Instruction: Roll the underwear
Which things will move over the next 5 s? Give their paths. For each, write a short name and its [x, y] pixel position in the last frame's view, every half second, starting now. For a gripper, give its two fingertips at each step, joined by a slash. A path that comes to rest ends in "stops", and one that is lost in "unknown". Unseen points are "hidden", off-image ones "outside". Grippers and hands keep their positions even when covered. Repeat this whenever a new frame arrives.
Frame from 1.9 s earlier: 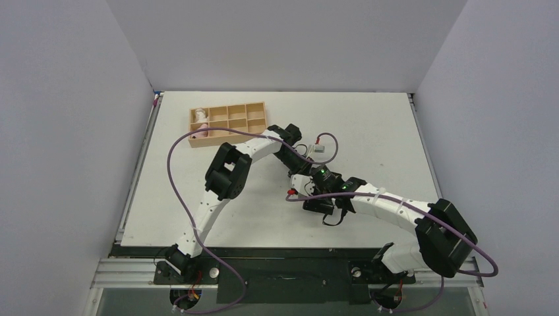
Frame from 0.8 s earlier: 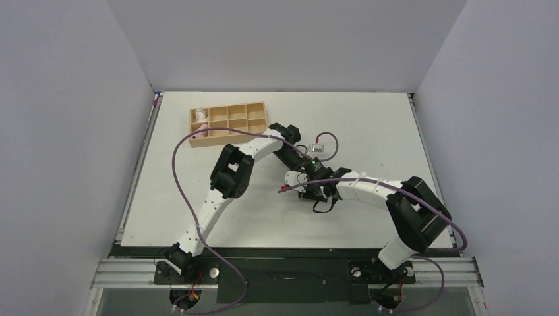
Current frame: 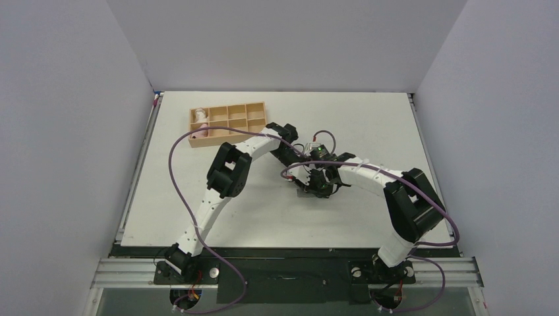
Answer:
gray underwear: [308, 188] [308, 185] [308, 182] [308, 180] [308, 177] [313, 173] [317, 169] [328, 163] [343, 161] [341, 158] [320, 157]
wooden compartment tray: [228, 124] [228, 124] [228, 124] [229, 125] [229, 125] [232, 133] [235, 142] [257, 161] [285, 180] [293, 183] [294, 181]
robot's left gripper: [306, 191]/[308, 192] [304, 190]/[307, 190] [296, 186]/[300, 186] [277, 180]/[282, 182] [242, 140]/[252, 147] [238, 129]/[247, 137] [242, 139]/[246, 143] [263, 161]/[264, 162] [300, 189]/[300, 191] [306, 196]/[309, 209] [284, 173]/[290, 191]
robot's right gripper: [319, 196]/[319, 191] [320, 199]/[321, 195] [327, 207]/[328, 204] [323, 200]/[324, 197] [318, 186]/[320, 183] [319, 181]/[322, 179] [321, 180]/[324, 177] [330, 174]/[332, 172] [352, 170]/[356, 168] [356, 171]/[359, 169] [338, 166]/[341, 163]

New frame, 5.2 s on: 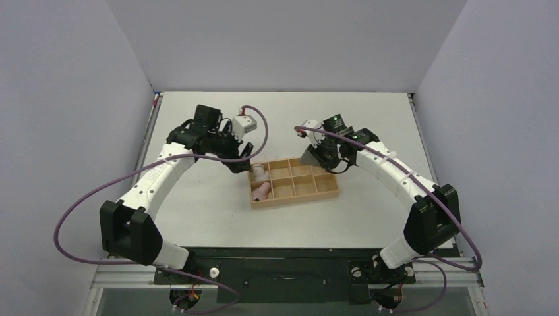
gray underwear: [311, 157] hidden hidden hidden hidden hidden hidden [283, 170] [290, 169] stops
robot's left gripper: [240, 153]/[251, 168] [213, 158]/[227, 166] [212, 157]/[224, 164] [211, 157]/[223, 164] [212, 159]/[224, 165] stops
robot's right gripper: [322, 165]/[325, 161] [301, 165]/[303, 160] [290, 168]/[291, 163] [286, 172]/[287, 167] [283, 173]/[285, 168] [283, 173]/[285, 169] [283, 174]/[285, 170] [287, 177]/[292, 168] [292, 178]/[297, 168] [293, 176]/[299, 166] [293, 165]/[300, 155]

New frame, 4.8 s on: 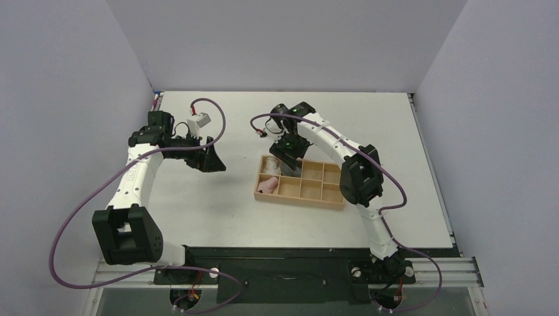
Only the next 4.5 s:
robot's left gripper: [213, 161]/[226, 167] [213, 161]/[226, 167] [211, 161]/[224, 167] [210, 160]/[223, 166] [209, 160]/[222, 166] [208, 160]/[221, 166] [208, 160]/[222, 166] [192, 151]/[212, 157] [172, 143]/[198, 144] [174, 142]/[200, 143]
robot's right gripper: [294, 169]/[301, 158] [289, 165]/[296, 156] [284, 162]/[290, 154] [287, 167]/[289, 164] [286, 169]/[288, 166] [286, 172]/[292, 164] [289, 155]/[296, 147] [318, 138]/[335, 125] [367, 132]/[393, 127] [387, 147]/[416, 147]

